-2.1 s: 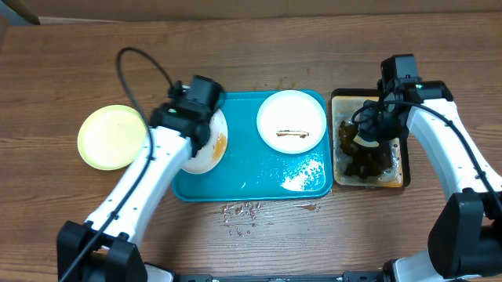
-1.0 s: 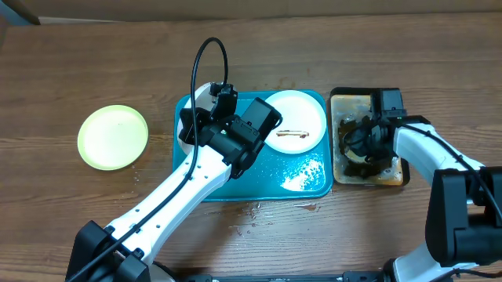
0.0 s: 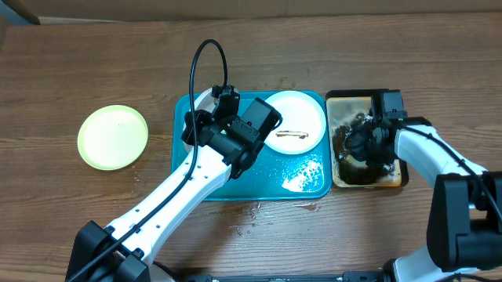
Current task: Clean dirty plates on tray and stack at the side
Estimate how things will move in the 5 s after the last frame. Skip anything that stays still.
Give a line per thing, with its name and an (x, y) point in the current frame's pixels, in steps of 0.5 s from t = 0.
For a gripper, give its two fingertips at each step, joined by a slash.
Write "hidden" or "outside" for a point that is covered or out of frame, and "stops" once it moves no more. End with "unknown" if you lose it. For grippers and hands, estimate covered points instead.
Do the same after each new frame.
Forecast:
pinkish white plate: (202, 121) (190, 125) (138, 125) (110, 131) (111, 137) stops
white plate: (291, 122) (291, 122) (291, 122) (291, 122) (291, 122) (291, 122) (291, 122) (287, 123) (279, 137) (275, 152) (277, 153)
green and yellow sponge: (358, 150) (364, 135) (371, 130) (372, 135) (372, 136) (372, 137) (372, 138) (372, 140) (365, 139) (335, 138) (284, 144)
robot's left gripper: (186, 116)/(186, 116) (167, 120)/(167, 120) (96, 140)/(96, 140) (76, 154)/(76, 154) (95, 145)/(118, 126) (206, 98)/(239, 97) (237, 75)/(272, 82) (247, 116)/(264, 120) (244, 137)/(244, 137) (240, 144)/(241, 144) (244, 146)/(245, 146)
robot's right gripper: (362, 151)/(363, 151) (367, 147)/(367, 147) (375, 134)/(375, 134) (375, 137)/(375, 137) (375, 137)/(376, 137) (376, 140)/(376, 140) (376, 141)/(376, 141) (376, 143)/(376, 143) (376, 142)/(376, 142) (336, 136)/(336, 136) (283, 144)/(283, 144)

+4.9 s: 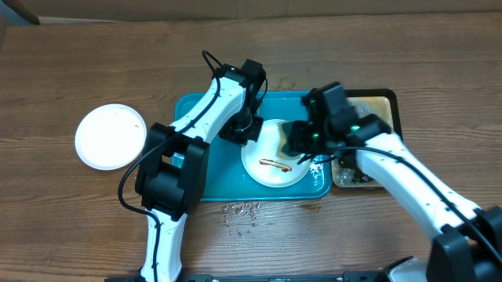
white plate: (276, 153) (279, 154) (280, 153) (281, 152) (283, 150) (280, 148) (278, 148) (272, 151) (264, 152) (236, 148) (208, 134)
green and yellow sponge: (289, 140) (265, 157) (262, 158) (266, 159) (275, 157) (293, 149) (298, 137) (306, 120) (347, 124) (362, 136) (359, 143)
robot's left gripper: (243, 145)/(243, 145) (246, 146)/(246, 146) (246, 146)/(246, 146) (247, 147)/(248, 147) (248, 150)/(248, 150) (245, 151)/(245, 151) (244, 151)/(244, 151) (239, 151)/(239, 151) (236, 150)/(236, 150) (201, 143)/(201, 143) (172, 127)/(172, 127)
robot's right gripper: (291, 142)/(291, 142) (267, 160)/(267, 160) (267, 160)/(267, 160) (273, 163)/(273, 163) (282, 163)/(282, 163) (298, 153)/(298, 153) (304, 140)/(304, 140) (315, 111)/(315, 111) (358, 121)/(358, 121) (369, 137)/(369, 137) (364, 145)/(364, 145)

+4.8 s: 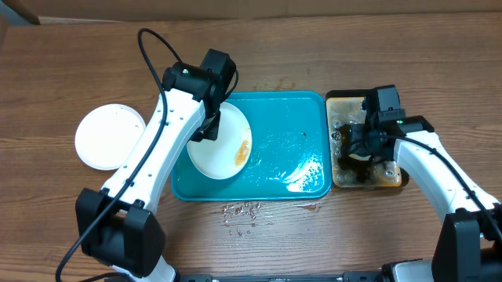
white plate: (219, 140) (193, 124) (202, 107) (202, 106) (202, 107) (173, 127) (148, 122) (118, 124) (104, 118) (110, 133) (111, 136)
robot's left gripper: (186, 134)/(186, 134) (166, 113)/(166, 113) (185, 100)/(185, 100) (184, 100)/(184, 100) (184, 102)/(184, 102) (144, 121)/(144, 121) (110, 134)/(111, 134) (83, 142)/(83, 142) (72, 139)/(72, 139) (64, 161)/(86, 142) (100, 149)/(134, 127)
robot's right gripper: (365, 143)/(365, 143) (363, 143)/(363, 143) (355, 146)/(355, 146) (355, 147)/(355, 147) (357, 147)/(357, 147) (356, 147)/(356, 147) (357, 140)/(372, 139) (356, 138)/(377, 138) (354, 149)/(377, 149) (353, 150)/(376, 150) (336, 136)/(373, 136)

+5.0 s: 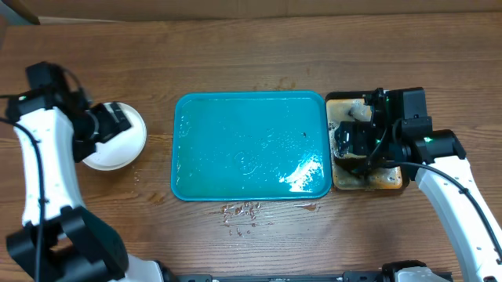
robot's left gripper: (100, 149)/(134, 127) (124, 177)/(162, 159) (113, 184)/(157, 172) (111, 197)/(158, 185) (114, 203)/(160, 192) (114, 203)/(160, 192) (115, 203)/(161, 192) (115, 203)/(161, 192) (115, 203)/(161, 192) (115, 204)/(161, 192) (138, 180)/(183, 181)
robot's right gripper: (336, 136)/(373, 136) (343, 147)/(382, 148) (363, 158)/(406, 156) (364, 164)/(409, 162) (365, 165)/(409, 163) (379, 167)/(425, 163) (374, 154)/(419, 147) (359, 162)/(401, 156) stops

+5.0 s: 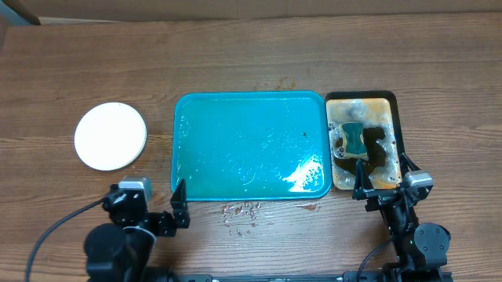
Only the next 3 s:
robot's left gripper: (138, 180)/(183, 181) (144, 156)/(187, 160) (156, 162)/(197, 170) stops

